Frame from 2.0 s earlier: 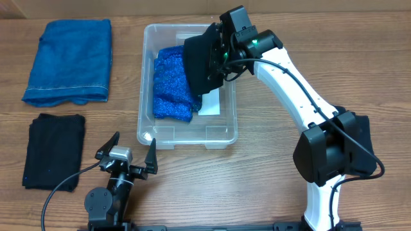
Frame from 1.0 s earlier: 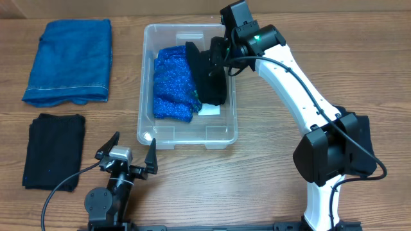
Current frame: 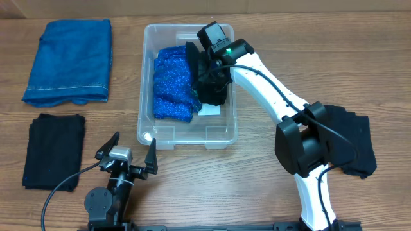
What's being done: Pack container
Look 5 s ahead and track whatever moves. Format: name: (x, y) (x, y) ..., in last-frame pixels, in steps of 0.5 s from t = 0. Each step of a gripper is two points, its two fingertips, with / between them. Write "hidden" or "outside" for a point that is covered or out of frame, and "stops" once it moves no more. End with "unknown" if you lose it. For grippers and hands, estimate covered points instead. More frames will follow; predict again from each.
robot's right gripper: (201, 77)/(214, 78) (203, 75)/(215, 76) (197, 75)/(208, 75) (197, 78)/(208, 79) (191, 49)/(214, 49) (244, 31)/(278, 37) (317, 33)/(350, 50) (371, 43)/(401, 67) (397, 59)/outside (376, 79)/(387, 111) (368, 84)/(378, 116)

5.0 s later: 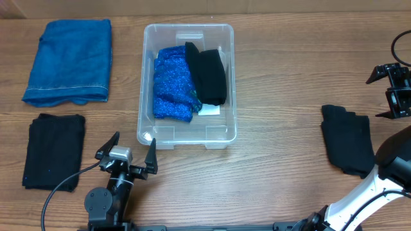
black folded cloth: (348, 140) (348, 140) (348, 140) (348, 140) (348, 140) (347, 132) (343, 119) (340, 115) (337, 112) (335, 110) (333, 110)
robot's right gripper: (368, 84)/(378, 116) (380, 88)/(387, 120) (390, 98)/(393, 134) (367, 120)/(369, 150) (344, 138)/(346, 156) (338, 132)/(338, 138) (324, 98)/(324, 104) (317, 78)/(323, 88) (345, 85)/(373, 105) (337, 100)/(362, 118) (327, 107)/(352, 122)

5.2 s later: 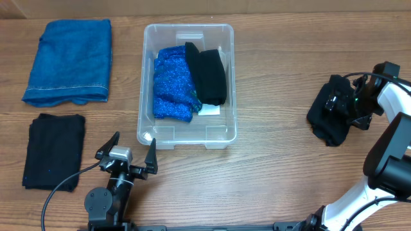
black folded cloth: (332, 110) (328, 107) (320, 90) (312, 73) (285, 59) (230, 49) (220, 60) (209, 70) stops
robot's right gripper: (322, 107)/(347, 122) (320, 104)/(339, 117) (320, 104)/(326, 109) (311, 87)/(311, 88) (305, 42)/(305, 42) (230, 53)/(230, 53) (224, 62)/(224, 62) (196, 76)/(207, 74) (192, 62)/(214, 58) (199, 48)/(202, 47) (203, 70)/(203, 70)

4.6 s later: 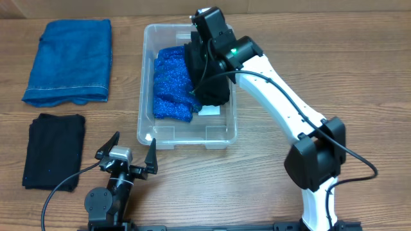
robot's right gripper: (199, 51)/(201, 51) (204, 70)/(204, 70) (208, 62)/(214, 61) (208, 80)/(214, 79) (209, 86)/(215, 85) (206, 52)/(213, 52) (207, 66)/(213, 66) (200, 38)/(232, 36) (318, 22)/(350, 41) (367, 58)/(385, 87) (366, 59)/(383, 88)

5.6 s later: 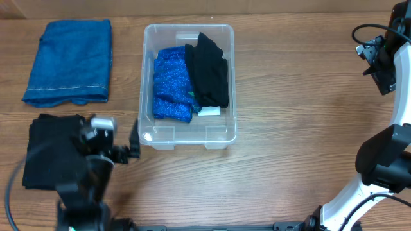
black rectangular folded cloth: (54, 151) (54, 151) (54, 151) (54, 151) (54, 151) (54, 151) (54, 151) (54, 151) (54, 151) (54, 151) (56, 142)
robot's left gripper: (96, 117)/(136, 121) (79, 94)/(115, 95) (72, 120)/(105, 116) (59, 141)/(93, 134) (58, 147)/(91, 140) (51, 151)/(84, 146) (46, 148)/(80, 142) (55, 144)/(87, 137) (48, 147)/(81, 141) (57, 148)/(76, 145) (65, 144)/(66, 144)

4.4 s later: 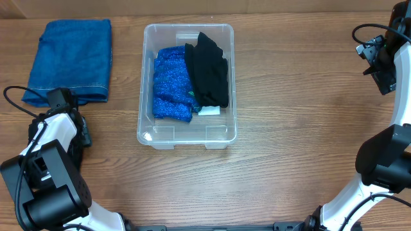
black rectangular folded cloth: (54, 151) (54, 151) (65, 102) (88, 61) (151, 59) (168, 84) (185, 108) (190, 119) stops
robot's left gripper: (55, 149)/(78, 145) (65, 145)/(66, 145) (71, 112)/(72, 112) (78, 51)/(80, 50) (162, 52)/(164, 52) (197, 76)/(198, 77) (192, 105)/(193, 106) (189, 104)/(193, 109) (194, 101)/(195, 103) (197, 123)/(197, 123) (202, 133)/(202, 133)

